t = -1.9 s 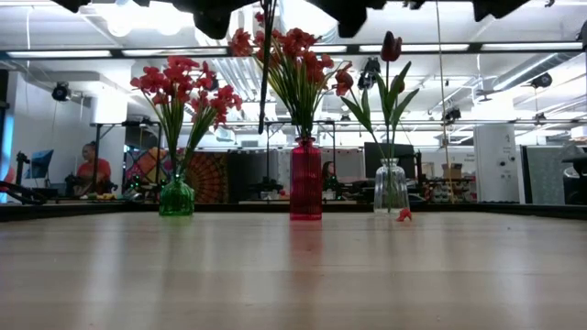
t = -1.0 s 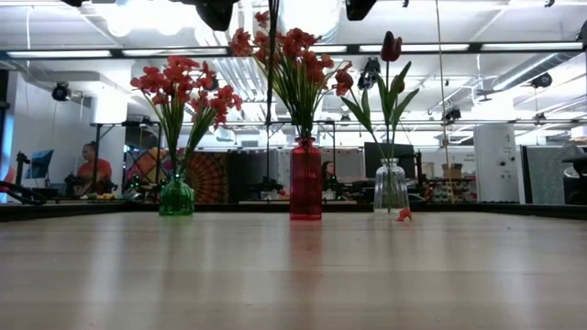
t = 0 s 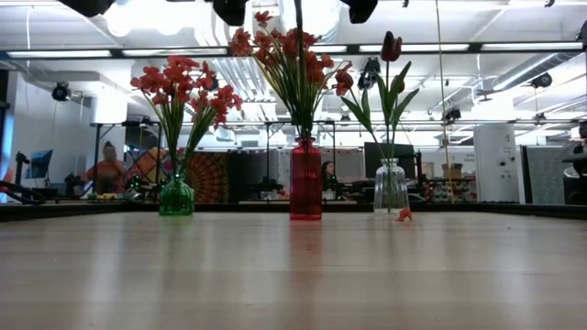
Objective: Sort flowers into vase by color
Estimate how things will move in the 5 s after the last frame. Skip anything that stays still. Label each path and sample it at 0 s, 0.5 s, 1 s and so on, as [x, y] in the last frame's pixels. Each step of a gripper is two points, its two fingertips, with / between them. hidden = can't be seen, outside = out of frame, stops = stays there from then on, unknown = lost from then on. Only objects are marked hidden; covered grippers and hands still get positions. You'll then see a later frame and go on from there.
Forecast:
tall pink flower bunch: [299, 22] [302, 24] [320, 26] [324, 29] [320, 27] [322, 26] [322, 25] [316, 24] [317, 24] [324, 24] [324, 23]
robot's left gripper: outside outside outside outside [315, 13]/outside [247, 8]/outside [203, 18]/[199, 10] [192, 22]/[189, 12] [213, 53]/[214, 43] [241, 93]/[252, 82] [273, 145]/[292, 138]
robot's right gripper: outside outside outside outside outside outside outside outside [303, 3]/[305, 5] [311, 1]/[312, 2] [312, 4]/[313, 5]

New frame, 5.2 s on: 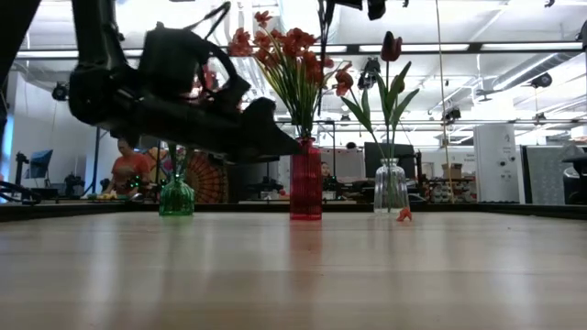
tall pink flower bunch: [325, 23] [326, 25] [327, 27] [327, 27] [326, 29] [325, 31] [324, 32] [324, 32] [324, 32] [322, 33] [316, 37]
robot's left gripper: [278, 154]/[299, 149] [286, 166]/[307, 163] [295, 174]/[316, 172] [296, 171]/[317, 171] [300, 169]/[320, 169] [301, 168]/[321, 169] [301, 168]/[321, 169] [305, 166]/[325, 168] [307, 168]/[321, 169] [306, 170]/[321, 170] [303, 174]/[317, 173]
robot's right gripper: outside outside [311, 1]/[312, 2] [311, 2]/[312, 4] [310, 6]/[311, 8] [308, 11]/[309, 13] [308, 12]/[309, 13] [308, 12]/[309, 13] [308, 12]/[309, 13] [304, 4]/[305, 6] [302, 21]/[303, 22]

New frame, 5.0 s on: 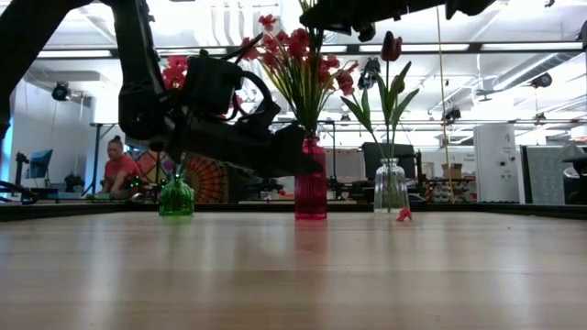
tall pink flower bunch: [316, 37] [313, 40] [310, 46] [312, 49] [313, 51] [308, 63] [301, 76] stops
robot's left gripper: [303, 174]/[317, 173] [303, 175]/[317, 175] [302, 176]/[316, 176] [302, 176]/[316, 177] [302, 176]/[316, 177] [302, 176]/[316, 177] [302, 176]/[316, 177] [302, 176]/[316, 177] [302, 177]/[317, 177] [298, 184]/[315, 185] [298, 181]/[315, 182]
robot's right gripper: [302, 21]/[303, 22] [301, 24]/[303, 25] [296, 38]/[298, 39] [298, 51]/[300, 52] [301, 54]/[301, 55] [297, 74]/[297, 74] [289, 98]/[289, 98] [291, 98]/[292, 98] [290, 90]/[297, 93] [301, 82]/[310, 87] [317, 67]/[324, 74]

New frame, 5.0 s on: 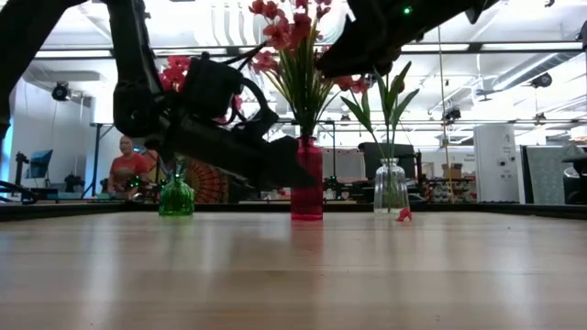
robot's left gripper: [298, 181]/[315, 182] [271, 157]/[285, 154] [252, 109]/[253, 100] [216, 34]/[203, 18] outside [191, 15]/[177, 1] [161, 23]/[145, 10] [147, 30]/[129, 16] [142, 35]/[125, 22] [146, 74]/[128, 64] [146, 81]/[125, 72]
robot's right gripper: [317, 67]/[324, 74] [330, 58]/[335, 66] [361, 43]/[359, 54] [378, 11]/[370, 26] outside [378, 12]/[369, 21] [419, 5]/[407, 16] outside/[437, 10] [472, 2]/[456, 15] [480, 29]/[463, 40] [463, 49]/[453, 57]

